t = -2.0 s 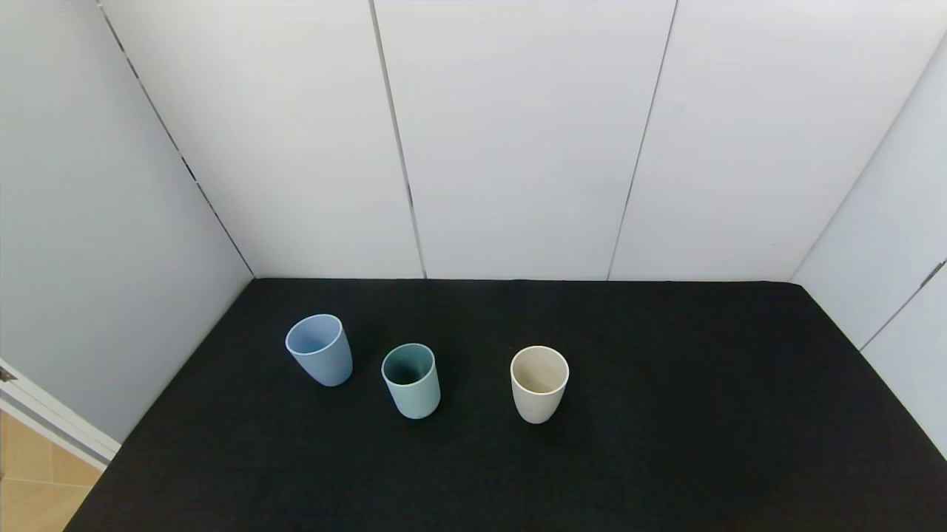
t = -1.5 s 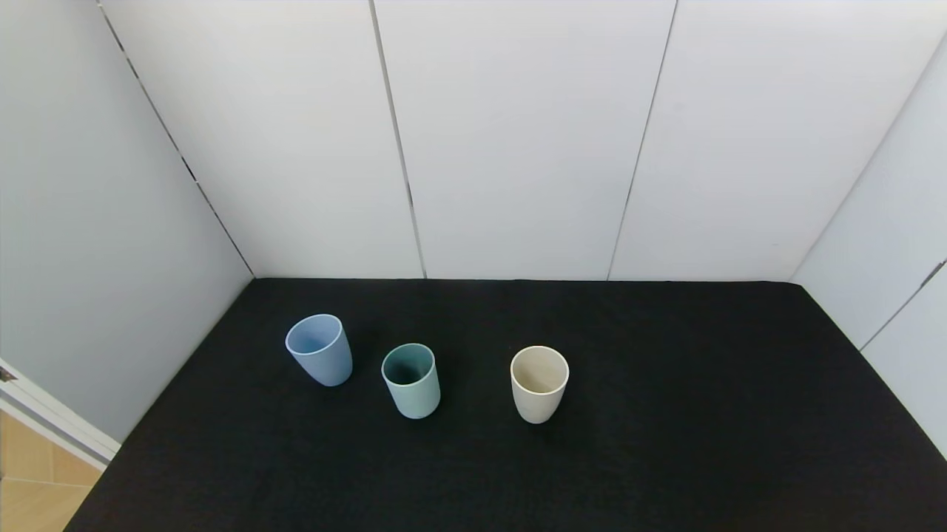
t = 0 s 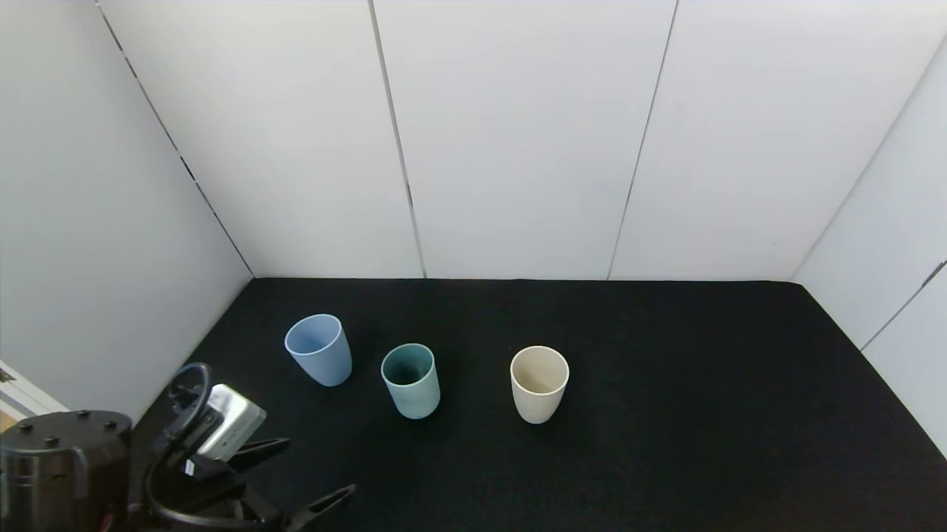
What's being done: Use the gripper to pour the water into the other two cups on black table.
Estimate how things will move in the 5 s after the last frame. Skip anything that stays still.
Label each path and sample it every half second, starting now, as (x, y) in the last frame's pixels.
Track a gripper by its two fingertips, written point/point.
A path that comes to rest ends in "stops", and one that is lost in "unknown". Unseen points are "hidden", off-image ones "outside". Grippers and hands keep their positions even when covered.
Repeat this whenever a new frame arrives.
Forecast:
teal cup: (411, 380) (411, 380) (411, 380) (411, 380) (411, 380) (409, 378) (405, 374) (371, 329) (333, 277) (252, 253) (225, 284)
robot's left gripper: (284, 445)/(347, 487) (343, 402)/(400, 435) (365, 390)/(419, 419) (377, 374)/(429, 400) (384, 370)/(435, 395) (393, 373)/(431, 391) (393, 372)/(426, 388) (368, 330)/(403, 345) (323, 274)/(361, 289) (236, 247)/(278, 268) (204, 275)/(243, 303)

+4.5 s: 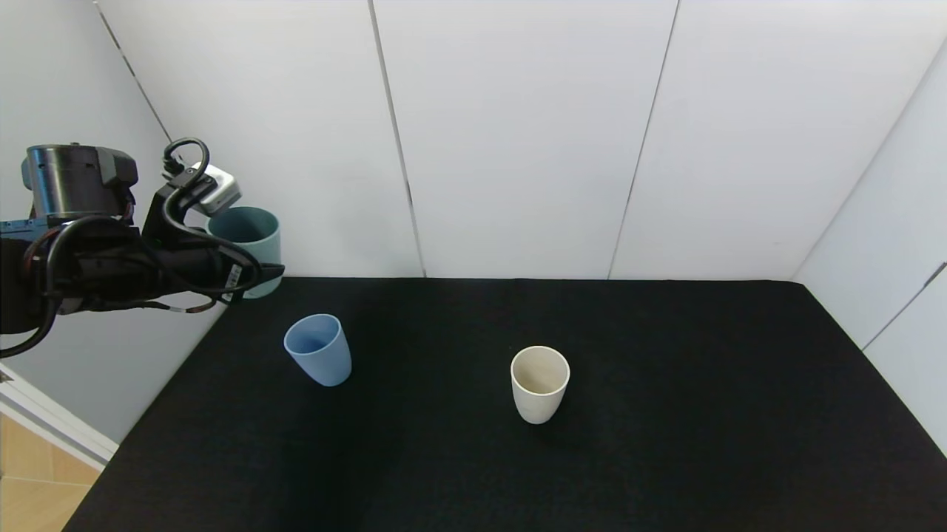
teal cup: (246, 251) (223, 286) (236, 305) (252, 324) (253, 321) (252, 318) stops
robot's left gripper: (233, 248)/(275, 269) (203, 278)/(242, 306) (209, 306)/(240, 340) (224, 311)/(251, 347) (227, 315)/(251, 351) (222, 302)/(243, 340) (224, 290)/(242, 330) (225, 285)/(241, 326) (226, 283)/(240, 324) (225, 284)/(238, 326) (227, 289)/(246, 329)

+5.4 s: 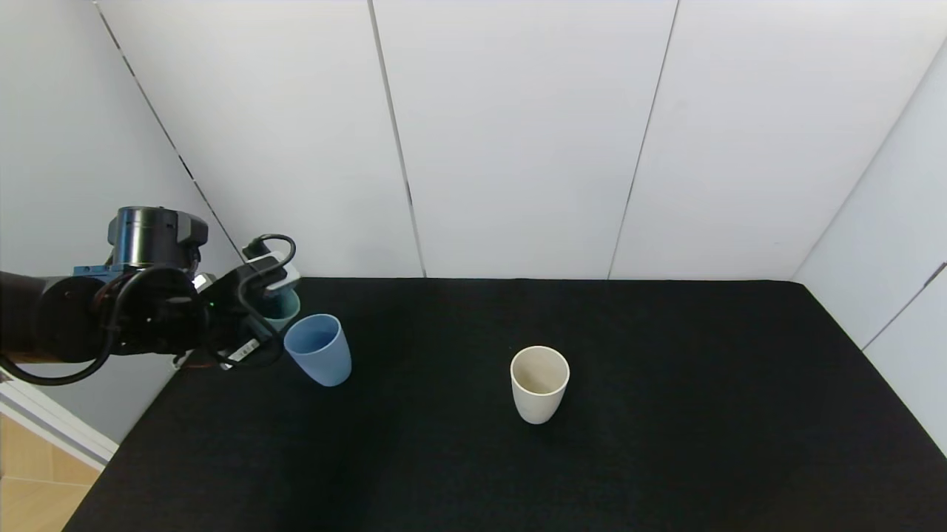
teal cup: (266, 318) (311, 322) (355, 326) (398, 330) (422, 332) (464, 339) (493, 345) (507, 345) (509, 343) (510, 330) (503, 325)
robot's left gripper: (238, 305)/(267, 339) (295, 312)/(328, 344) (356, 325)/(386, 362) (374, 322)/(404, 358) (394, 315)/(421, 355) (435, 318)/(455, 360) (463, 301)/(476, 345) (477, 296)/(484, 340) (472, 288)/(472, 332) (479, 270)/(471, 315) (487, 268)/(476, 312)

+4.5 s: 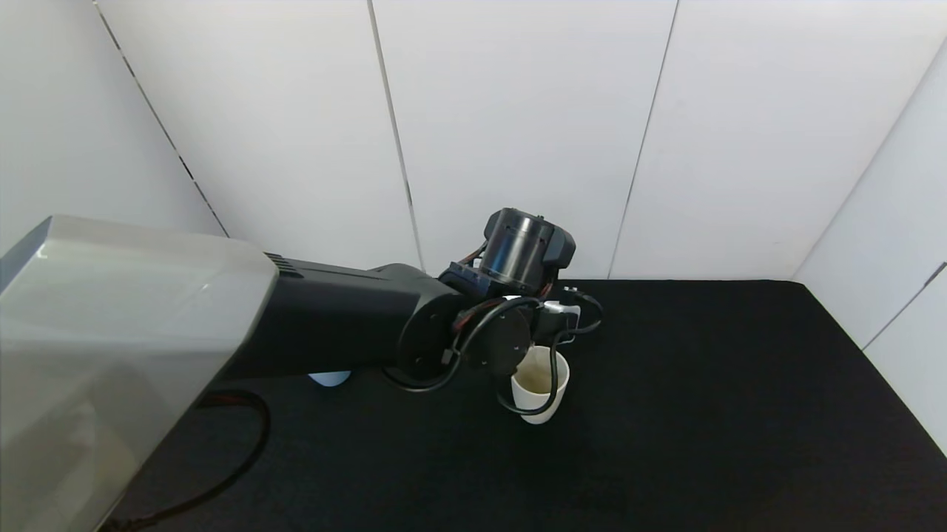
teal cup: (511, 330) (502, 325) (494, 320) (478, 312) (430, 298) (377, 313) (395, 336) (411, 357) (419, 371) (422, 379) (423, 383)
robot's left gripper: (480, 270)/(472, 314) (487, 268)/(476, 312) (480, 267)/(477, 313) (436, 279)/(452, 323) (408, 290)/(449, 314) (363, 312)/(400, 325) (381, 338)/(416, 351) (402, 357)/(435, 370) (408, 370)/(441, 385) (411, 376)/(443, 391) (406, 376)/(449, 397)

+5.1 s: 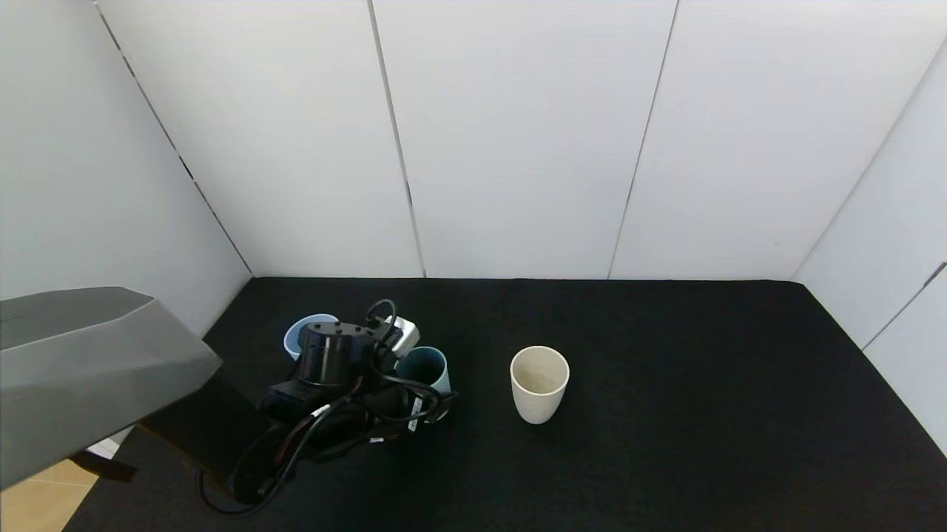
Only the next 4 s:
robot's left gripper: (405, 373)/(450, 396) (391, 347)/(442, 371) (356, 321)/(416, 349) (296, 350)/(366, 386) (154, 418)/(248, 462) outside outside outside outside

